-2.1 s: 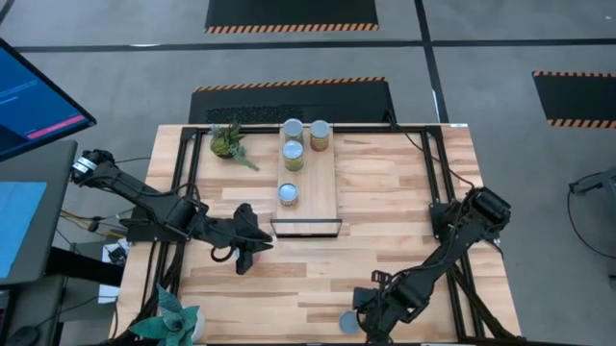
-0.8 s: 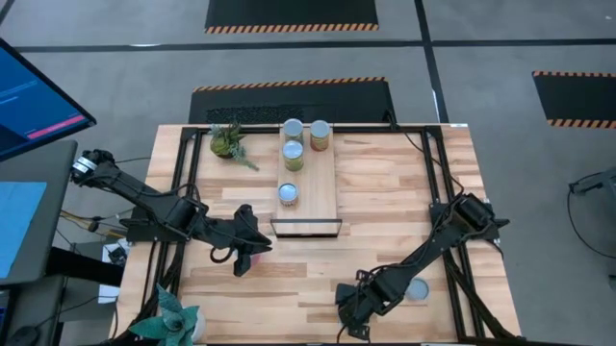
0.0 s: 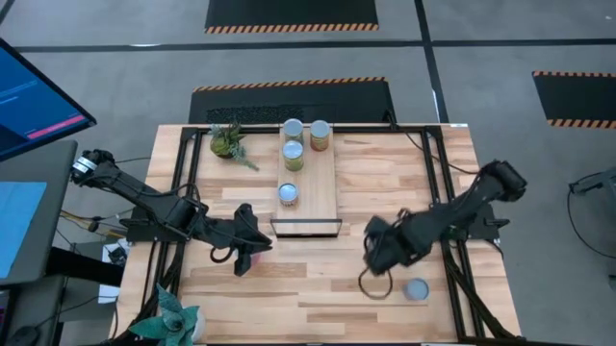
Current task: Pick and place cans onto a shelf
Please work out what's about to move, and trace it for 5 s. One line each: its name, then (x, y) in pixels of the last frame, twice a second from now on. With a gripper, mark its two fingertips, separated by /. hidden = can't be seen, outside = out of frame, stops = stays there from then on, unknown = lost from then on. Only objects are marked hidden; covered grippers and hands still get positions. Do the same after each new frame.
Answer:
small can with orange label: hidden hidden hidden hidden hidden hidden (318, 198) (318, 198) (317, 203) (317, 209) (317, 215)
robot's left gripper: (272, 242)/(272, 247) (273, 233)/(274, 237) stops
robot's right gripper: (385, 239)/(385, 238) (352, 184)/(352, 184) (332, 201)/(332, 201) (324, 209)/(324, 209) (321, 192)/(321, 192) (321, 191)/(321, 190) (322, 189)/(325, 186) (320, 177)/(325, 172) (312, 177)/(317, 174) (314, 187)/(319, 184) (316, 203)/(320, 200)

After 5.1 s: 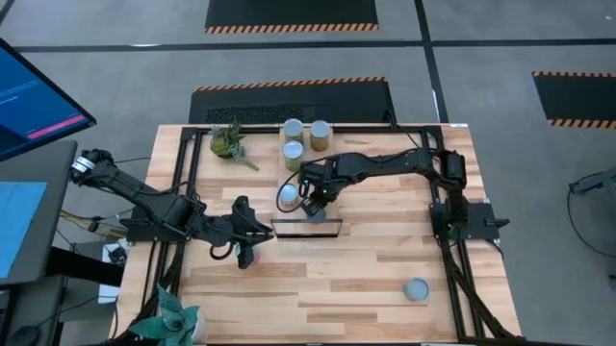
small can with orange label: (317, 216) (316, 218) (316, 219) (316, 219) (316, 219) (316, 219) (310, 221) (296, 222) stops
robot's right gripper: (316, 204)/(320, 201) (314, 200)/(318, 197) (334, 185)/(334, 179) (338, 198)/(340, 195) (334, 207)/(335, 206) (332, 210)/(332, 210) (319, 215)/(319, 215) (305, 215)/(305, 215) (311, 208)/(311, 208) (314, 209)/(314, 209) (314, 196)/(314, 196)

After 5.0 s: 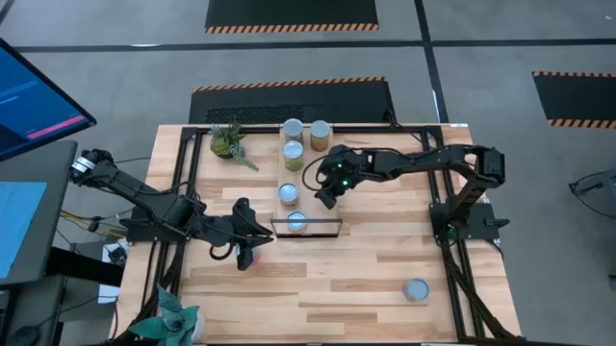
robot's left gripper: (273, 234)/(273, 239) (273, 235)/(273, 240) (273, 235)/(273, 240) (272, 235)/(273, 240) (272, 235)/(273, 240) (270, 232)/(270, 237) (262, 197)/(264, 200) (265, 202)/(268, 203) (280, 205)/(283, 204) (284, 206)/(287, 207) (281, 209)/(285, 210)
robot's right gripper: (314, 197)/(314, 197) (316, 200)/(317, 200) (305, 201)/(305, 201) (309, 214)/(309, 214) (304, 214)/(304, 214) (298, 197)/(298, 197) (332, 174)/(332, 174) (385, 175)/(385, 175) (403, 184)/(404, 183) (413, 183)/(413, 182) (416, 179)/(417, 178)

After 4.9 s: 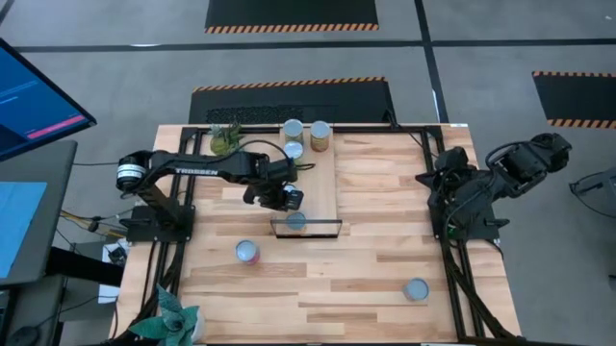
small can with orange label: (296, 222) (300, 223) (306, 226) (308, 227) (309, 228) (310, 229) (310, 229) (310, 229) (308, 228) stops
robot's left gripper: (282, 209)/(286, 210) (284, 210)/(288, 211) (299, 211)/(303, 211) (300, 202)/(304, 202) (332, 229)/(335, 234) (332, 270)/(333, 271) (322, 264)/(322, 264) (320, 261)/(320, 261) (327, 246)/(327, 246) (322, 235)/(322, 235) (302, 232)/(302, 232)
robot's right gripper: (416, 179)/(417, 178) (420, 178)/(421, 177) (430, 180)/(430, 179) (435, 176)/(436, 175) stops

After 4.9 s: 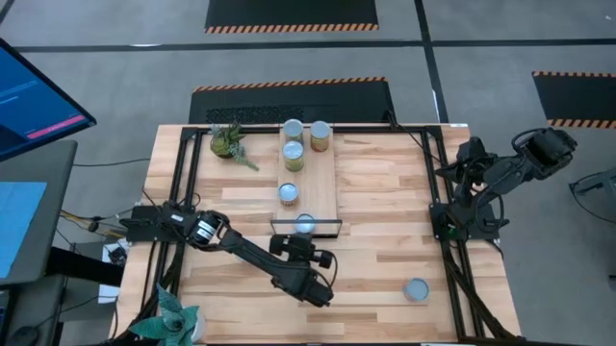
robot's left gripper: (308, 233)/(308, 233) (325, 244)/(325, 244) (328, 234)/(328, 234) (318, 233)/(318, 233) (303, 237)/(304, 237) (305, 255)/(305, 255) (299, 214)/(299, 214) (268, 176)/(268, 176) (265, 188)/(265, 188) stops
robot's right gripper: (435, 174)/(436, 173) (436, 176)/(436, 174) (436, 176)/(436, 175) (436, 178)/(436, 176) (436, 178)/(436, 176) (434, 178)/(434, 177) (413, 186)/(413, 185) (377, 165)/(378, 164) (343, 177)/(343, 177) (327, 187)/(327, 187) (332, 186)/(332, 185)

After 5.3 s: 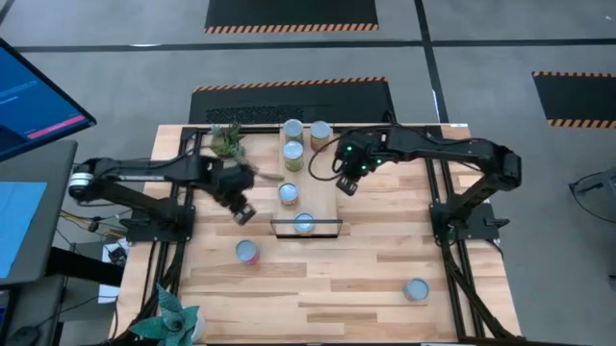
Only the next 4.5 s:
small can with pink label: (247, 253) (247, 253) (247, 253) (247, 253) (247, 252) (248, 230) (249, 188) (300, 164) (324, 171) (323, 187)
robot's left gripper: (246, 206)/(246, 206) (238, 227)/(240, 231) (238, 230)/(242, 239) (239, 235)/(243, 244) (240, 242)/(242, 246) (231, 237)/(231, 237) (238, 181)/(238, 181) (286, 156)/(286, 156) (313, 162)/(313, 162) (313, 179)/(313, 179)
robot's right gripper: (341, 176)/(342, 174) (354, 165)/(355, 164) (378, 154)/(379, 153) (386, 159)/(386, 157) stops

